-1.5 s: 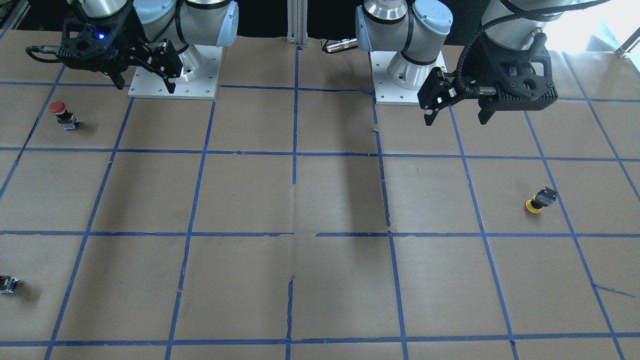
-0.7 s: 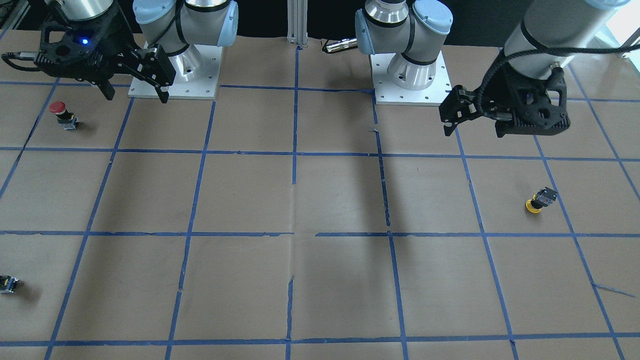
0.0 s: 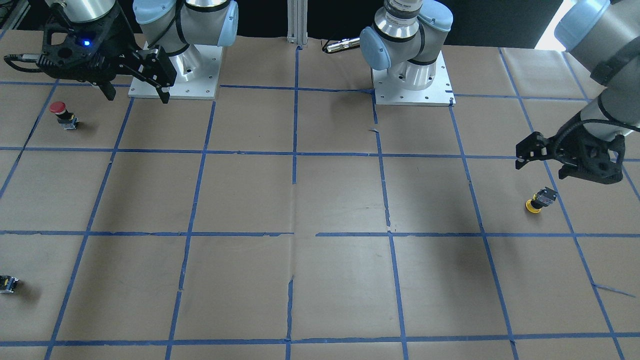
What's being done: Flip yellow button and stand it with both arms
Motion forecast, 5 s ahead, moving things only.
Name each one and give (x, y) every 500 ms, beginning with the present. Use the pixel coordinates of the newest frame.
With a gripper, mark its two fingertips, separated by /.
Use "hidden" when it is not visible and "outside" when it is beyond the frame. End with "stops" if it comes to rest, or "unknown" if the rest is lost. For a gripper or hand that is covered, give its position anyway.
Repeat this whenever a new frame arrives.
yellow push button: (541, 200) (541, 200) (541, 200) (542, 201) (543, 203) (544, 204) (511, 188) (463, 163) (412, 140) (357, 125) (302, 109)
robot's left gripper: (556, 175)/(516, 166) (582, 202)/(545, 190) (567, 203)/(534, 190) (562, 204)/(530, 188) (558, 205)/(531, 192) (554, 204)/(540, 197) (545, 203)/(531, 195) (484, 172)/(474, 160) (420, 140)/(417, 125) (359, 125)/(359, 108) (309, 114)/(309, 97)
robot's right gripper: (165, 100)/(115, 98) (164, 101)/(115, 98) (158, 101)/(109, 97) (152, 104)/(103, 99) (156, 129)/(111, 122) (142, 168)/(99, 159) (135, 174)/(90, 165) (132, 171)/(86, 163) (137, 165)/(96, 153) (154, 167)/(140, 145) (183, 148)/(186, 121)

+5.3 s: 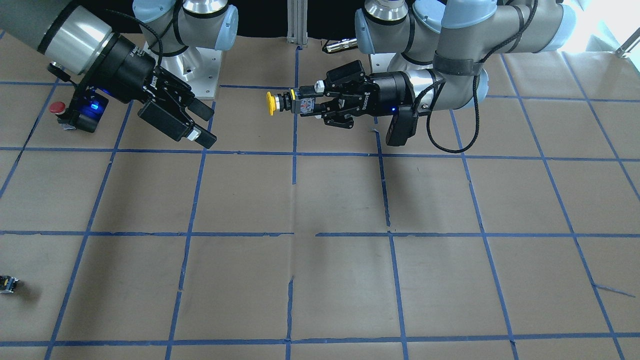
robot's right gripper: (212, 142)/(211, 117) (244, 132)/(238, 108) (260, 121)/(252, 98) (263, 120)/(257, 99) (266, 117)/(264, 110) (261, 117)/(260, 114) (258, 123)/(249, 110) (276, 115)/(256, 114) (287, 117)/(264, 118) (286, 115)/(267, 114) (282, 107)/(263, 107)

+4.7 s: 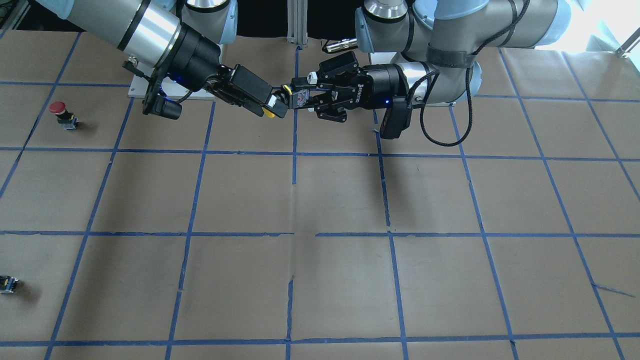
yellow push button: (284, 100) (284, 100) (284, 100) (284, 100) (284, 100) (247, 121) (180, 157) (114, 194) (78, 205) (61, 201) (44, 197)
robot's left gripper: (291, 101)/(292, 84) (291, 101)/(292, 84) (291, 101)/(292, 84) (291, 99)/(292, 82) (292, 100)/(292, 82) (299, 109)/(301, 72) (317, 114)/(321, 78) (349, 117)/(346, 84) (383, 133)/(362, 112) (432, 134)/(396, 122) (458, 129)/(413, 125)
robot's right gripper: (284, 112)/(265, 111) (281, 103)/(263, 103) (283, 104)/(265, 103) (281, 109)/(270, 108) (281, 110)/(270, 109) (273, 114)/(263, 113) (188, 149)/(182, 146) (109, 200)/(97, 198) (62, 222)/(43, 227) (43, 207)/(24, 218) (53, 195)/(36, 207)

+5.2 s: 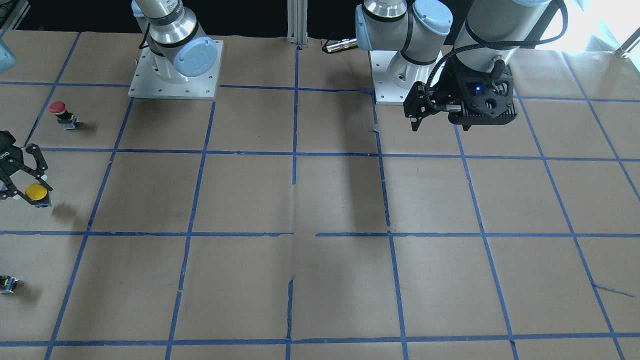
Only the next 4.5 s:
robot's right gripper: (51, 191)/(35, 203) (41, 185)/(25, 197) (41, 181)/(25, 192) (44, 183)/(28, 194) (45, 181)/(25, 195) (29, 171)/outside (1, 171)/outside (52, 163)/(3, 159) (145, 133)/(96, 125) (160, 123)/(112, 116)

